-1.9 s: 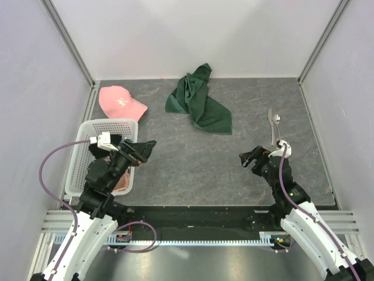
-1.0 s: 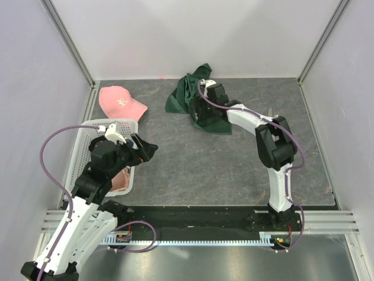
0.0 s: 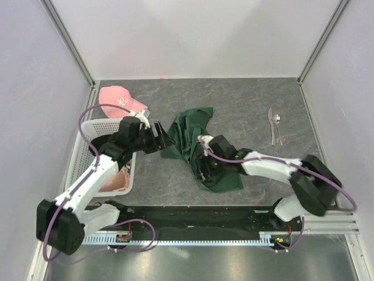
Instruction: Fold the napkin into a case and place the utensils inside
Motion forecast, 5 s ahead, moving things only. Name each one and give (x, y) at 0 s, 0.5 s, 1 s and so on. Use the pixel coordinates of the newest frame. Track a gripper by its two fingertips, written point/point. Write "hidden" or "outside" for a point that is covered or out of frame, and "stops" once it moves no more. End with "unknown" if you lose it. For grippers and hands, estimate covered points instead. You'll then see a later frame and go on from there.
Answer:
robot's left gripper: (163, 146)/(175, 143) (192, 126)/(203, 126) (196, 137)/(202, 138) (196, 138)/(199, 138) (186, 141)/(186, 141) (174, 151)/(174, 151) (177, 153)/(177, 153) (177, 151)/(177, 151) (177, 152)/(177, 152) (179, 151)/(179, 151) (178, 154)/(178, 154)
robot's right gripper: (196, 177)/(207, 172) (234, 157)/(250, 164) (237, 173)/(251, 180) (235, 174)/(247, 181) (233, 165)/(236, 166) (240, 160)/(252, 164) (250, 179)/(255, 181) (248, 176)/(254, 179) (247, 176)/(253, 179) (246, 175)/(253, 179) (249, 177)/(249, 177)

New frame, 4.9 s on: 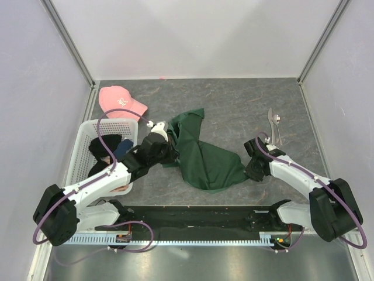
dark green napkin: (203, 154) (202, 151) (218, 148) (219, 151) (211, 145) (205, 130) (205, 130) (206, 131) (208, 136) stops
robot's left gripper: (179, 153)/(179, 153) (179, 144)/(179, 144) (145, 109)/(145, 109) (156, 89)/(156, 89) (162, 92)/(162, 92) (161, 91)/(171, 87) (174, 122)/(179, 121) (181, 153)/(187, 152) (174, 156)/(182, 154) (158, 171)/(167, 167) (153, 176)/(164, 170)
robot's right gripper: (247, 175)/(250, 178) (248, 159)/(248, 159) (317, 109)/(317, 109) (314, 94)/(314, 94) (256, 95)/(256, 95) (245, 89)/(257, 92) (240, 112)/(253, 116) (248, 144)/(257, 147) (263, 158)/(268, 161) (263, 166)/(266, 168) (263, 168)/(266, 170)

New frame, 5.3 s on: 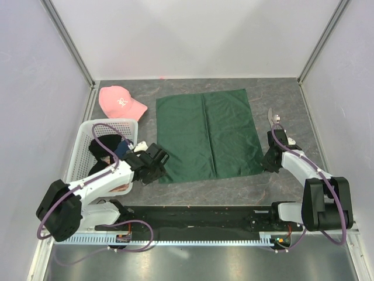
dark green napkin: (209, 136) (209, 136) (209, 136) (208, 136) (208, 135) (210, 135) (210, 139) (210, 144) (209, 148) (209, 151) (209, 155)
robot's left gripper: (152, 180)/(163, 174) (154, 182)/(160, 179) (154, 183)/(160, 180) (159, 178)/(159, 178) (160, 162)/(160, 162) (153, 147)/(153, 147) (123, 120)/(123, 120) (161, 91)/(161, 91) (162, 99)/(162, 99) (157, 112)/(157, 112) (155, 151)/(155, 151)
robot's right gripper: (265, 169)/(265, 169) (265, 169)/(265, 169) (264, 168)/(264, 168) (262, 168)/(262, 168) (265, 158)/(265, 158) (274, 139)/(274, 139) (308, 127)/(308, 127) (272, 103)/(272, 103) (253, 107)/(253, 107) (259, 116)/(259, 116) (261, 153)/(261, 153)

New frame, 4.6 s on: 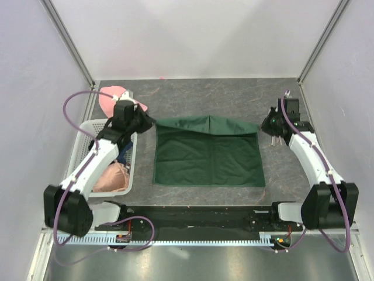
dark green napkin: (209, 152) (209, 156) (209, 160) (209, 162) (209, 162) (209, 162) (209, 162) (209, 162) (210, 155) stops
robot's left gripper: (154, 121)/(154, 121) (153, 158)/(153, 158) (154, 169)/(154, 169) (156, 171)/(156, 171) (155, 171)/(155, 171) (152, 170)/(156, 167) (169, 150)/(169, 150) (198, 155)/(199, 155) (201, 151)/(202, 151) stops
robot's right gripper: (260, 128)/(260, 128) (262, 162)/(262, 162) (265, 175)/(265, 175) (264, 176)/(264, 176) (263, 179)/(263, 179) (258, 166)/(271, 176) (252, 142)/(260, 146) (255, 151)/(263, 154) (256, 147)/(263, 151) (256, 151)/(265, 154) (254, 155)/(262, 157)

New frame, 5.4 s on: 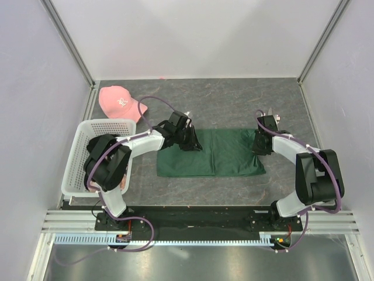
dark green napkin: (210, 153) (217, 154) (215, 159) (209, 164) (204, 167) (202, 166) (202, 165) (202, 166) (202, 166) (198, 167) (197, 168)
robot's left gripper: (200, 149)/(201, 149) (215, 154)/(216, 154) (220, 160)/(221, 160) (187, 165)/(187, 165) (183, 166)/(183, 166) (176, 165)/(176, 165) (178, 164)/(178, 164) (177, 166)/(177, 166) (177, 166)/(177, 166) (167, 167)/(169, 166) (170, 164)/(172, 164)
robot's right gripper: (256, 153)/(256, 153) (261, 148)/(261, 148) (239, 142)/(239, 142) (214, 152)/(214, 152) (199, 157)/(199, 157) (192, 156)/(192, 156) (187, 163)/(187, 163) (184, 165)/(184, 165) (181, 167)/(181, 167) (174, 164)/(184, 164) (188, 171)/(201, 170)

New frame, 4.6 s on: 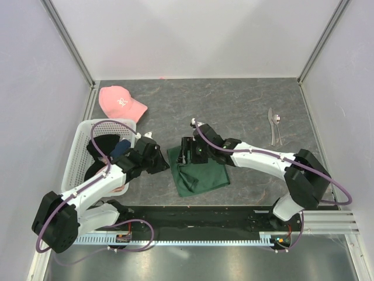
dark green napkin: (198, 167) (197, 169) (194, 170) (191, 170) (190, 169) (190, 169) (191, 168) (199, 163) (200, 162) (202, 163) (203, 164)
robot's left gripper: (167, 167)/(168, 166) (170, 164)/(172, 164) (167, 163)/(168, 163) (157, 160)/(159, 160) (162, 166)/(164, 165) (161, 165)/(163, 164) (174, 169)/(174, 168) (194, 174)/(195, 174) (192, 159)/(195, 158) (189, 162)/(190, 162) (187, 167)/(193, 167)
robot's right gripper: (178, 161)/(190, 161) (186, 176)/(198, 175) (170, 183)/(178, 181) (170, 164)/(180, 163) (179, 161)/(190, 160) (156, 153)/(166, 152) (197, 173)/(202, 173) (216, 156)/(221, 156) (216, 137)/(223, 137) (220, 156)/(223, 156) (215, 142)/(225, 142)

